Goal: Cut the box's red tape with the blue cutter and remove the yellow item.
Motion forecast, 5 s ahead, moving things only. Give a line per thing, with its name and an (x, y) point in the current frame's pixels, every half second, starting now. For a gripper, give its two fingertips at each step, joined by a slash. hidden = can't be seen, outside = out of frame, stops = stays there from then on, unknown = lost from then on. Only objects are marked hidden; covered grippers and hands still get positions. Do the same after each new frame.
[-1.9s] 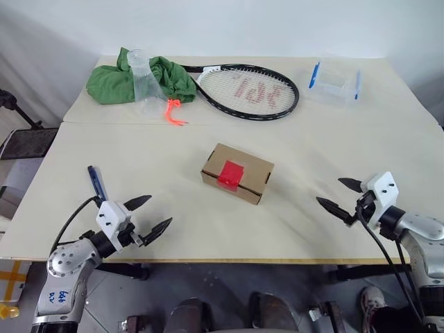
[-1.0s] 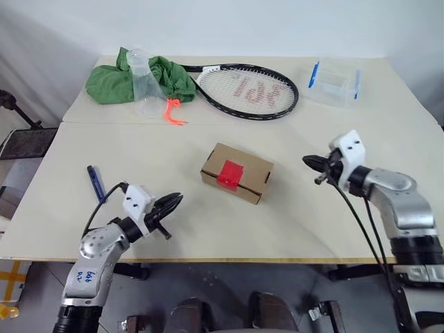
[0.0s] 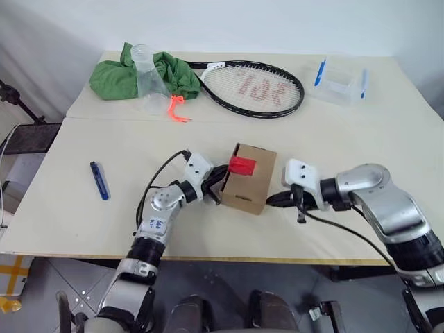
cardboard box with red tape: (248, 178) (242, 177) (244, 172) (251, 182) (263, 190) (275, 197) (274, 197) (272, 196) (271, 196) stops
left gripper: (230, 165)/(231, 168) (201, 197)/(202, 199) (227, 198)/(227, 200) (222, 182)/(222, 185) (228, 178)/(229, 181) (240, 177)/(241, 181) (174, 187)/(189, 188) (108, 198)/(137, 195) (53, 205)/(94, 198) (64, 199)/(97, 193) (74, 193)/(100, 188)
right gripper: (267, 200)/(266, 203) (279, 139)/(278, 142) (272, 140)/(270, 142) (282, 185)/(281, 188) (293, 206)/(292, 210) (302, 219)/(300, 222) (298, 188)/(294, 200) (294, 157)/(289, 178) (287, 132)/(280, 160) (285, 135)/(279, 163) (284, 138)/(278, 166)

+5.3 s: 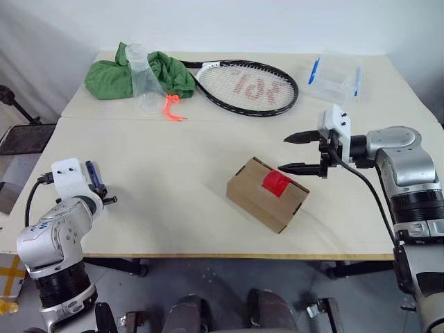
blue cutter: (95, 180) (96, 179) (102, 184) (163, 214) (176, 229) (178, 231) (180, 230) (180, 231) (179, 231) (183, 197) (187, 162)
left gripper: (80, 189)/(101, 185) (89, 189)/(100, 186) (100, 194)/(106, 194) (151, 221)/(153, 225) (161, 230)/(162, 236) (163, 231)/(163, 237) (165, 230)/(166, 237) (164, 231)/(165, 237) (164, 232)/(164, 238) (169, 199)/(171, 205) (175, 166)/(178, 172)
right gripper: (283, 140)/(277, 168) (284, 140)/(278, 167) (284, 138)/(278, 165) (243, 155)/(244, 192) (228, 181)/(217, 205) (216, 200)/(212, 220) (203, 216)/(209, 234) (189, 222)/(195, 234) (186, 226)/(188, 232) (195, 188)/(195, 195) (203, 150)/(202, 157)

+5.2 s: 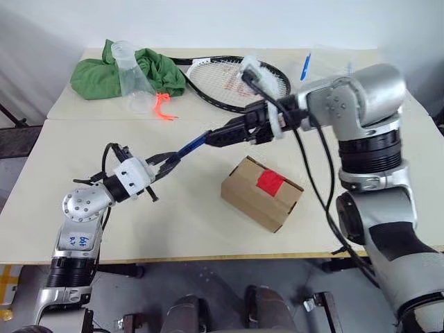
cardboard box with red tape: (262, 194) (262, 194) (262, 194) (266, 195) (270, 195) (272, 195) (274, 196) stops
blue cutter: (189, 148) (199, 146) (201, 146) (215, 132) (236, 113) (271, 126) (305, 139) (296, 153) (298, 163) (305, 163) (315, 172)
left gripper: (177, 153)/(180, 159) (185, 153)/(189, 160) (187, 153)/(191, 160) (179, 176)/(192, 191) (191, 178)/(214, 204) (223, 178)/(236, 192) (256, 178)/(257, 180) (259, 183)/(260, 186) (260, 184)/(261, 187) (263, 182)/(263, 185) (264, 182)/(265, 185)
right gripper: (207, 135)/(205, 142) (195, 147)/(194, 152) (195, 147)/(194, 152) (212, 132)/(211, 137) (236, 112)/(234, 118) (270, 126)/(269, 131) (305, 139)/(303, 144) (293, 154)/(292, 158) (294, 163)/(293, 168) (303, 164)/(302, 169) (319, 175)/(317, 180)

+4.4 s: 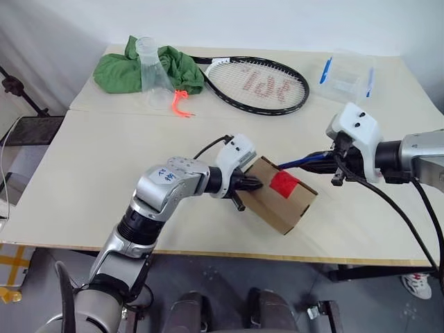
blue cutter: (302, 162) (313, 170) (314, 172) (318, 171) (320, 173) (310, 169) (317, 173) (330, 183) (355, 157) (361, 176) (352, 192)
left gripper: (262, 182)/(263, 185) (264, 182)/(264, 185) (264, 182)/(265, 185) (264, 182)/(265, 185) (264, 182)/(264, 185) (263, 182)/(263, 185) (264, 183)/(265, 186) (264, 183)/(265, 186) (264, 183)/(264, 186) (261, 175)/(262, 178) (234, 182)/(235, 185)
right gripper: (300, 162)/(299, 166) (316, 173)/(314, 177) (318, 176)/(316, 181) (321, 176)/(319, 182) (325, 179)/(322, 185) (312, 174)/(309, 179) (322, 179)/(319, 184) (336, 189)/(333, 194) (359, 165)/(356, 170) (358, 183)/(355, 186) (385, 173)/(360, 182)

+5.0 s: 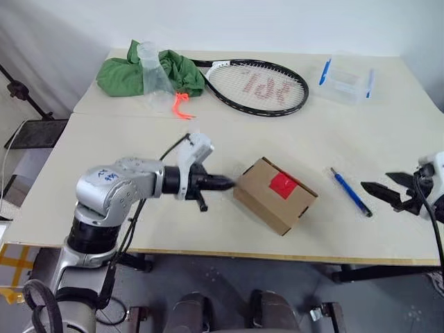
cardboard box with red tape: (276, 196) (277, 196) (279, 195) (272, 194) (263, 193) (259, 193) (259, 193) (263, 193) stops
left gripper: (234, 182)/(235, 185) (251, 214)/(252, 216) (241, 191)/(241, 193) (233, 176)/(234, 178) (227, 163)/(227, 165) (239, 166)/(240, 168) (254, 175)/(255, 177) (253, 178)/(254, 180) (251, 178)/(252, 180) (248, 177)/(249, 179) (247, 176)/(247, 178)
right gripper: (385, 173)/(360, 182) (307, 162)/(300, 171) (296, 170)/(293, 174) (299, 167)/(297, 170) (306, 161)/(304, 164) (300, 154)/(291, 164) (293, 152)/(275, 170) (303, 162)/(284, 183) (309, 173)/(292, 196) (301, 179)/(293, 190) (284, 179)/(283, 182)

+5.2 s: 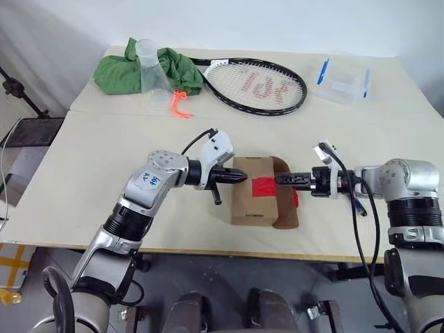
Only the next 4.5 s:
cardboard box with red tape: (264, 193) (264, 191) (266, 190) (271, 181) (277, 169) (277, 169) (275, 173) (273, 177) (276, 179) (279, 180)
yellow oval item: hidden hidden hidden hidden hidden hidden hidden (261, 185) (255, 185) (248, 185)
left gripper: (247, 176)/(248, 178) (247, 175)/(248, 177) (248, 173)/(248, 175) (249, 167)/(249, 169) (246, 169)/(246, 171) (246, 169)/(246, 171) (249, 167)/(249, 170) (249, 167)/(249, 171) (236, 182)/(236, 185) (223, 197)/(223, 200)
right gripper: (276, 178)/(275, 181) (277, 185)/(276, 188) (279, 184)/(278, 187) (285, 173)/(284, 176) (285, 155)/(283, 158) (284, 150)/(282, 152) (284, 151)/(283, 153) (284, 151)/(283, 154) (297, 152)/(296, 157) (309, 153)/(309, 160)

